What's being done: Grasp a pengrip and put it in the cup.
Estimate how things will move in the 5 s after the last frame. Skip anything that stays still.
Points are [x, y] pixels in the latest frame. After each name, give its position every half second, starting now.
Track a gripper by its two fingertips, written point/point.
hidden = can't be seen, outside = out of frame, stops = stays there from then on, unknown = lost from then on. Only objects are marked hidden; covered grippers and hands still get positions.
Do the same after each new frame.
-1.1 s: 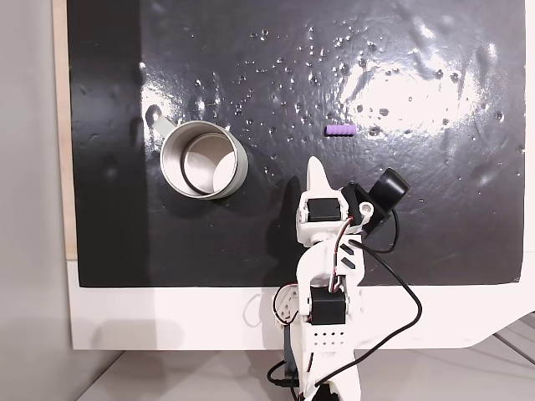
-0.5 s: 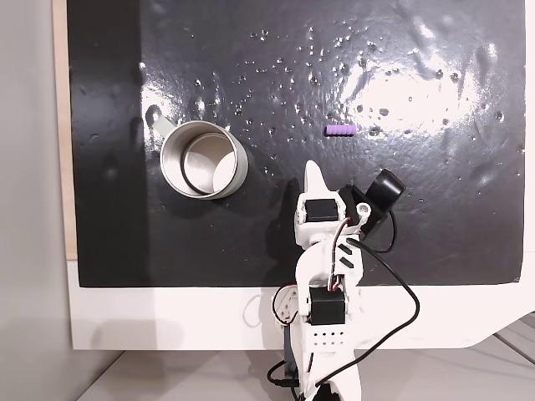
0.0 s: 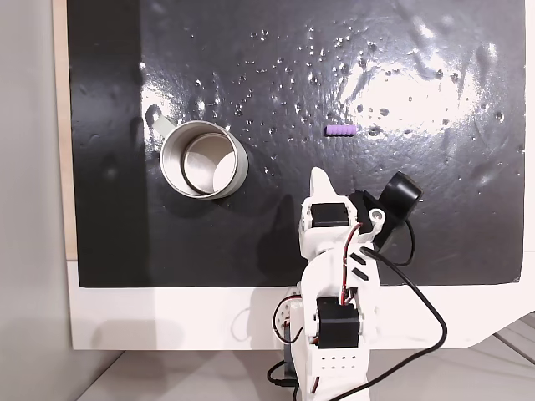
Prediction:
purple pen grip: [340, 130] [340, 130] [340, 130] [340, 130] [340, 130] [340, 130] [340, 130] [342, 133] [344, 142] [336, 132] [331, 126]
gripper: [324, 172]/[324, 172] [363, 162]/[367, 148] [370, 144]/[373, 106] [367, 138]/[366, 100] [358, 143]/[356, 109] [350, 142]/[346, 110] [349, 140]/[347, 124] [351, 142]/[350, 141] [364, 145]/[364, 143] [385, 135]/[385, 133] [288, 129]/[287, 127]

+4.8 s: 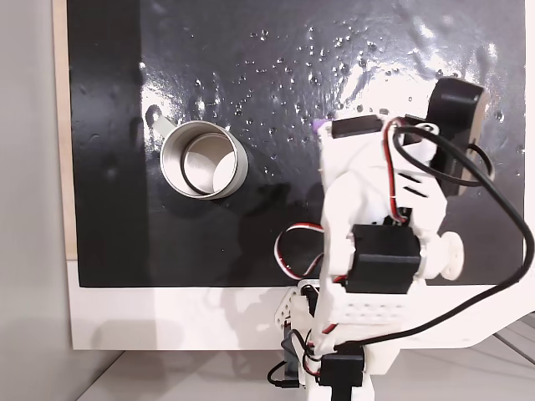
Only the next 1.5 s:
gripper: [343, 125]/[343, 122] [230, 145]/[229, 143] [193, 170]/[192, 168] [196, 172]/[145, 111]

